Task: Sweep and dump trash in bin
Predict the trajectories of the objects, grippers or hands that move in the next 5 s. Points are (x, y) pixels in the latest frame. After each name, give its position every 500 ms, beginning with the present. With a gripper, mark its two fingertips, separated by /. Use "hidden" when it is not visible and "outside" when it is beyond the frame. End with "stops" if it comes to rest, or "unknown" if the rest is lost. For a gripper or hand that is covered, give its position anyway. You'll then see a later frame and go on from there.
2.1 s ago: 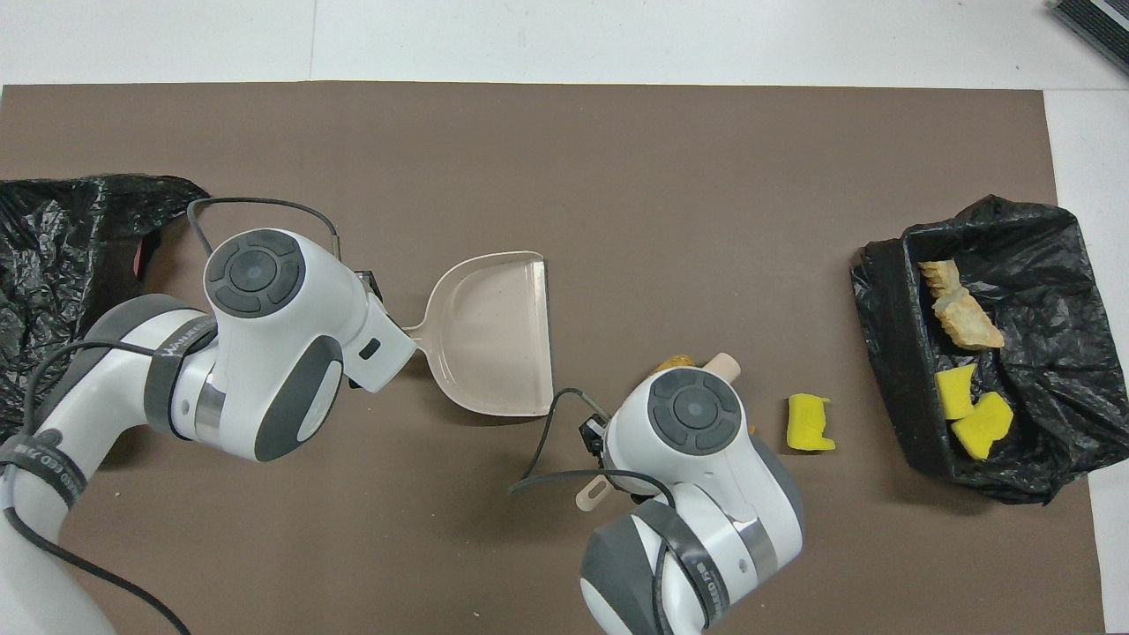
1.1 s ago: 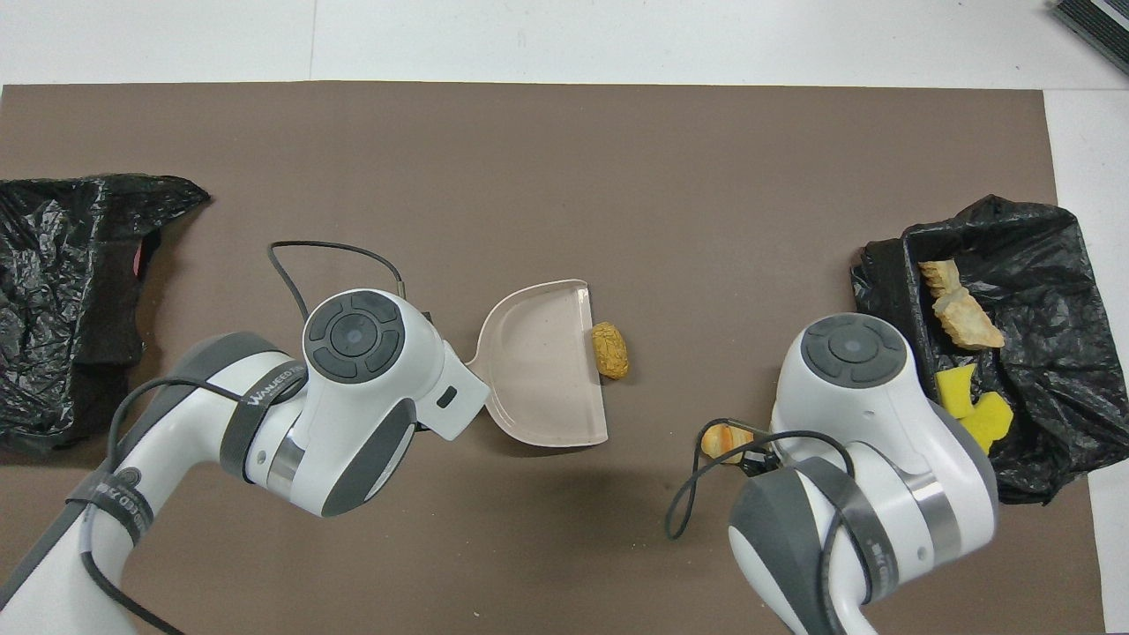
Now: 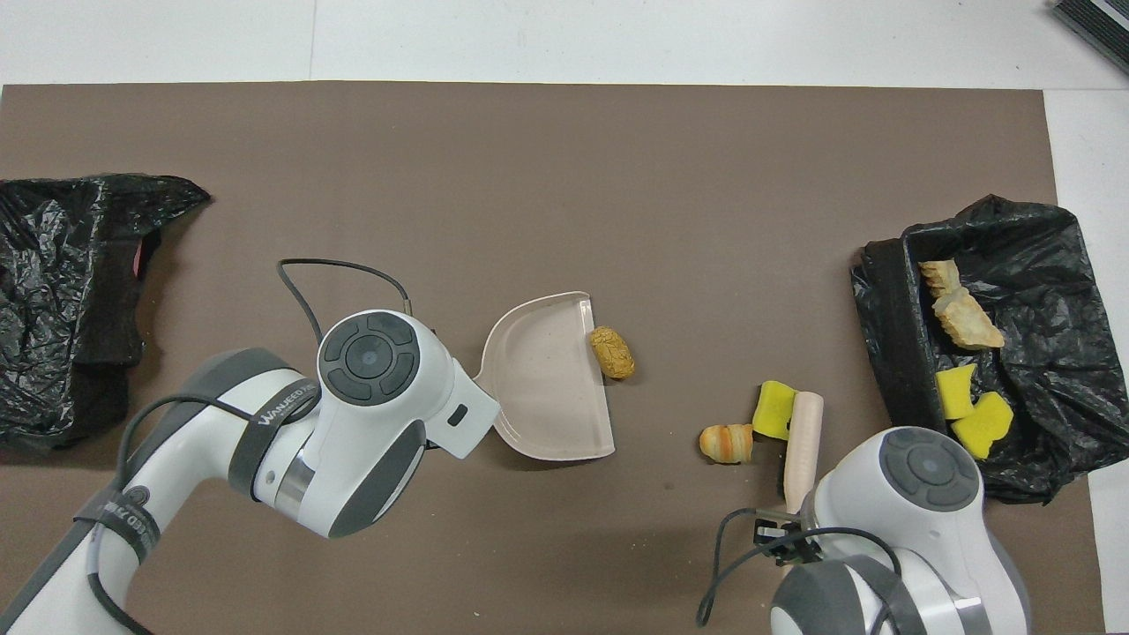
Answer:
beige hand brush: (792, 503) (685, 473) (597, 444) (665, 441) (729, 481) (702, 507) (604, 471) (592, 464) (667, 377) (666, 358) (636, 415)
yellow sponge piece: (774, 409) (653, 378) (642, 387) (652, 410) (653, 413) (628, 396) (569, 357) (536, 353) (532, 350) (525, 343) (520, 337)
striped croissant piece: (727, 443) (669, 436) hidden hidden (677, 446) (646, 434) (571, 406) (536, 411) (534, 408) (533, 401) (528, 396)
golden brown nugget: (610, 351) (610, 351) (610, 351) (610, 351) (610, 351) (610, 345) (610, 330) (615, 330) (613, 330) (603, 333) (566, 367)
robot's right gripper: (805, 565)/(786, 561) (688, 542)/(669, 539) (584, 519)/(564, 515) (677, 505)/(656, 502) (747, 550)/(726, 545) (715, 584)/(696, 580) (611, 535)/(592, 533) (592, 541)/(573, 540) (692, 438)/(673, 441) (695, 405)/(678, 410) (665, 474)/(648, 480)

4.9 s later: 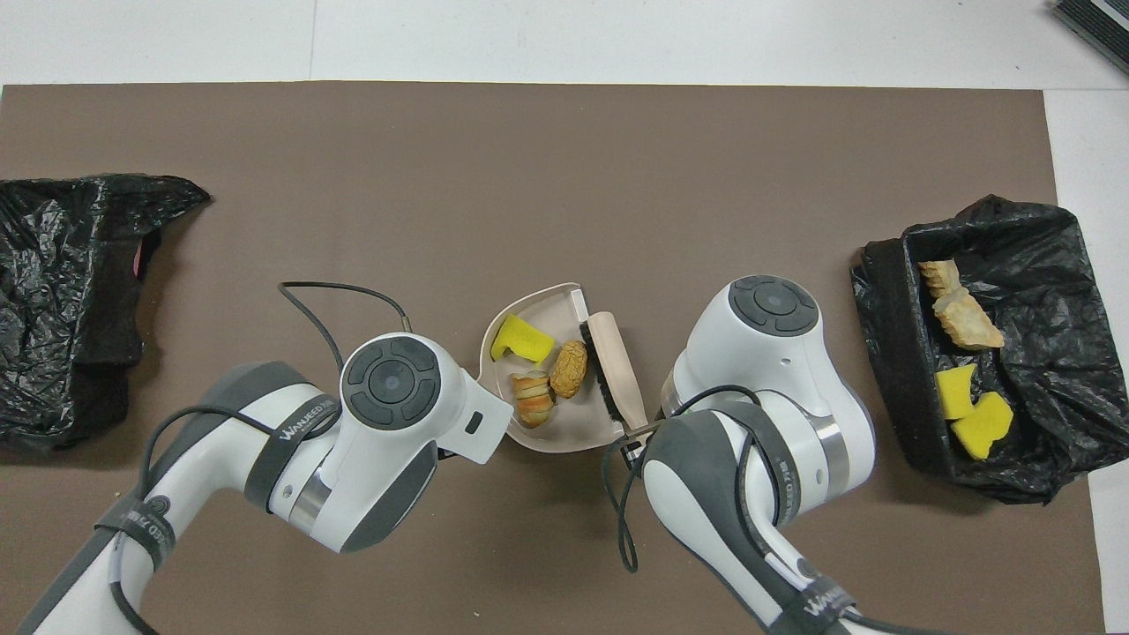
beige dustpan: (536, 372) (526, 362) (436, 295) (321, 254) (177, 259) (48, 283) (3, 275) (2, 256) hidden hidden (32, 300)
beige hand brush: (635, 416) (640, 409) (628, 450) (595, 529) (583, 551) (577, 556) stops
yellow sponge piece: (522, 339) (508, 328) (420, 263) (308, 218) (174, 220) hidden hidden hidden hidden (2, 277) hidden
striped croissant piece: (531, 397) (512, 390) (426, 327) (312, 292) (171, 297) hidden hidden hidden (30, 305) (30, 305) hidden
golden brown nugget: (568, 367) (552, 365) (465, 300) (353, 262) (212, 268) (68, 291) hidden hidden (64, 305) (64, 305) hidden
robot's left gripper: (446, 410)/(440, 389) (428, 396)/(423, 374) (331, 328)/(326, 306) (198, 287)/(193, 263) (32, 285)/(31, 259) outside outside outside outside outside outside
robot's right gripper: (665, 465)/(648, 471) (671, 472)/(653, 478) (648, 516)/(627, 519) (616, 614)/(595, 617) (596, 624)/(577, 626) (598, 621)/(568, 624) (609, 592)/(555, 592) (710, 434)/(641, 413) (824, 340)/(744, 324) (917, 318)/(824, 296) (962, 308)/(859, 286)

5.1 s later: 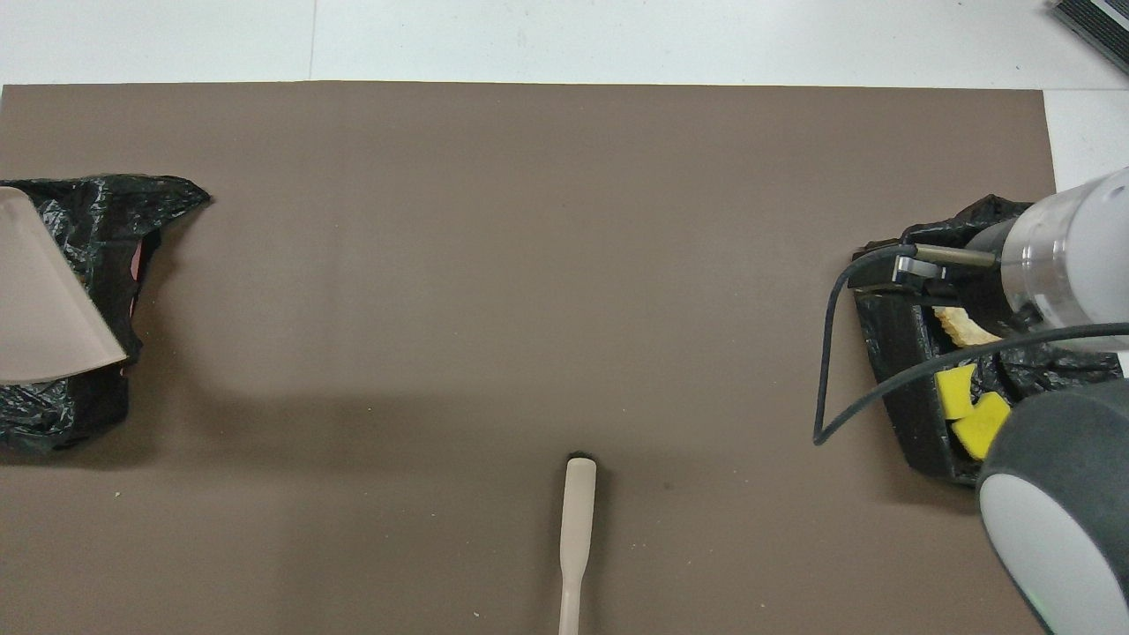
beige dustpan: (32, 300) (121, 265) (253, 235) (418, 224) (506, 240) (547, 255) (564, 261) stops
robot's left gripper: outside (16, 348)/outside (209, 331)/(179, 325) (411, 321)/(384, 320) (553, 335)/(531, 335) (589, 333)/(548, 336) (505, 239)/(437, 256) (350, 212)/(276, 221) (207, 227)/(124, 224) (159, 267)/(70, 263) (125, 318)/(28, 313)
robot's right gripper: (968, 306)/(863, 285) (970, 316)/(865, 298) (1014, 322)/(906, 306) (1039, 303)/(929, 289) (1078, 293)/(968, 278) (1092, 301)/(982, 292) (1069, 308)/(961, 301) (1051, 310)/(944, 304) stops

